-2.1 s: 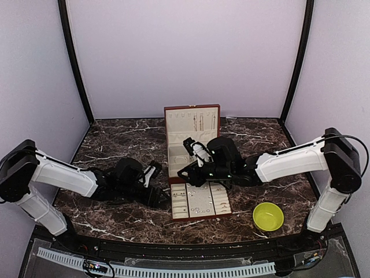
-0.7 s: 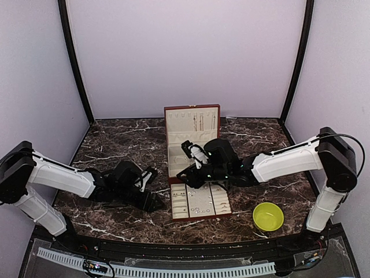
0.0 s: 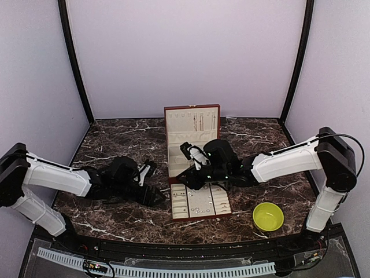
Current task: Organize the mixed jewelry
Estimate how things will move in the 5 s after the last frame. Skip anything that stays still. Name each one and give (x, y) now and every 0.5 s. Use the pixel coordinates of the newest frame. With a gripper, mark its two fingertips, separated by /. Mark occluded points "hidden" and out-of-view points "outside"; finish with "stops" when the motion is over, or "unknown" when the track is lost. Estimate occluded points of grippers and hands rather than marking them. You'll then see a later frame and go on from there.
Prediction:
robot's left gripper: (153, 193)/(164, 197) (133, 175)/(144, 175) (115, 165)/(126, 163) (113, 181)/(122, 179) (117, 201)/(123, 199) (119, 207)/(124, 206) (120, 208)/(125, 207) (120, 208)/(124, 208) (122, 207)/(123, 208) (120, 200)/(121, 200) (122, 192)/(122, 192)
robot's right gripper: (177, 178)/(183, 174) (155, 190)/(160, 185) (142, 199)/(146, 194) (145, 203)/(149, 198) (146, 199)/(151, 193) (146, 198)/(150, 193) (147, 199)/(152, 193) (149, 196)/(154, 191) (150, 193)/(155, 189) (155, 184)/(160, 180) (149, 186)/(153, 182)

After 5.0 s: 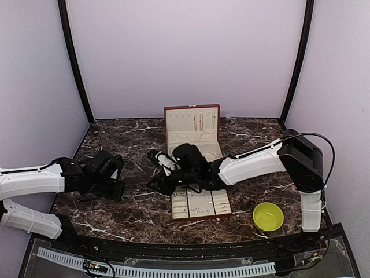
thin chain necklace: (125, 208) (129, 203) (132, 202) (133, 201) (134, 201) (134, 201) (133, 198) (134, 197) (135, 196) (145, 165) (176, 139)
robot's left gripper: (122, 192)/(122, 192) (128, 187)/(128, 187) (131, 186)/(131, 186) (132, 185)/(132, 185) (133, 185)/(133, 185) (132, 184)/(133, 184) (131, 181)/(131, 182) (132, 180)/(132, 181) (132, 180)/(132, 180) (124, 166)/(138, 170) (144, 133)/(156, 138)
robot's right gripper: (148, 186)/(152, 182) (142, 189)/(145, 184) (138, 191)/(141, 186) (136, 191)/(139, 187) (136, 192)/(138, 188) (133, 192)/(136, 188) (133, 196)/(135, 191) (132, 193)/(135, 188) (133, 183)/(133, 183) (144, 144)/(144, 144) (173, 118)/(173, 118)

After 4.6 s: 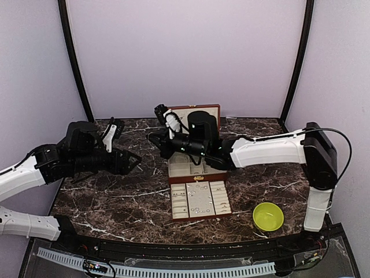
thin chain necklace: (149, 153) (186, 134) (219, 132) (232, 136) (233, 136) (231, 137) (230, 138) (230, 138) (229, 138) (228, 137) (227, 142)
robot's left gripper: (126, 155)/(140, 159) (155, 127)/(167, 132) (184, 119)/(192, 130) (191, 114)/(198, 127) (190, 114)/(198, 127) (188, 110)/(197, 122) (189, 110)/(198, 121) (190, 110)/(198, 121) (192, 112)/(199, 121) (190, 127)/(196, 136) (185, 112)/(195, 123)
robot's right gripper: (148, 136)/(148, 136) (185, 114)/(185, 114) (226, 115)/(226, 115) (233, 119)/(233, 119) (233, 118)/(233, 118) (232, 118)/(232, 118) stops

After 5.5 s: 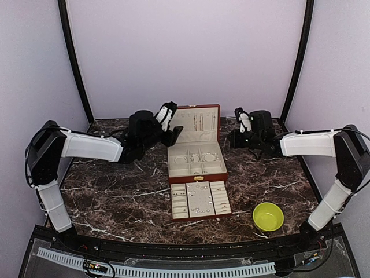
red jewelry box: (195, 145) (195, 145) (195, 145) (194, 146) (191, 150) (187, 158) (187, 160) stops
cream ring and earring tray: (201, 201) (201, 201) (201, 201) (200, 203) (196, 209) (192, 220) (192, 223) stops
thin chain necklace: (225, 148) (227, 149) (229, 149) (232, 149) (234, 149) (235, 149) (237, 149) stops
robot's left gripper: (170, 121)/(182, 128) (160, 149)/(173, 148) (161, 164)/(174, 162) (165, 165)/(171, 165) (161, 167)/(163, 167) (156, 177)/(158, 177) (144, 169)/(159, 171) (150, 135)/(162, 145) (180, 128)/(186, 142) (181, 122)/(187, 136) (179, 123)/(185, 137)
robot's right gripper: (228, 136)/(228, 136) (229, 138)/(229, 138) (231, 136)/(231, 136) (233, 136)/(233, 136) (236, 135)/(236, 135) (237, 133)/(237, 133) (240, 131)/(240, 131) stops

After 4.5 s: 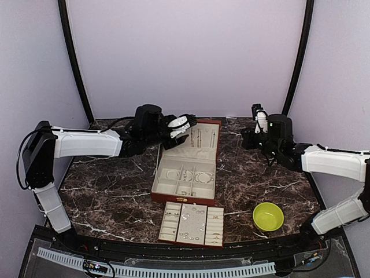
robot's left gripper: (181, 122)/(187, 136) (179, 123)/(185, 137) (179, 123)/(184, 136) (179, 126)/(184, 137) (177, 131)/(180, 141) (175, 132)/(180, 144) (177, 122)/(183, 136) (180, 124)/(184, 135) (181, 128)/(184, 136) (180, 130)/(183, 137) (179, 131)/(181, 138)

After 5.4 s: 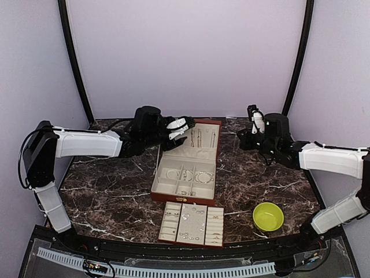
thin chain necklace: (235, 149) (239, 142) (229, 135) (206, 137) (196, 134) (192, 132) (189, 127) (187, 123) stops
robot's left gripper: (180, 124)/(186, 138) (178, 112)/(188, 128) (169, 124)/(177, 141) (165, 142)/(171, 158) (167, 140)/(173, 156) (170, 146)/(174, 159) (175, 142)/(179, 153) (177, 143)/(179, 150) (177, 145)/(179, 149) (178, 148)/(178, 149) (178, 152)/(178, 152)
robot's right gripper: (238, 133)/(238, 133) (242, 124)/(242, 124) (234, 115)/(234, 115) (205, 118)/(205, 118) (193, 115)/(193, 115) (191, 113)/(191, 113) (189, 103)/(189, 103) (188, 102)/(188, 102) (188, 102)/(188, 102) (186, 101)/(186, 101) (184, 103)/(184, 103)

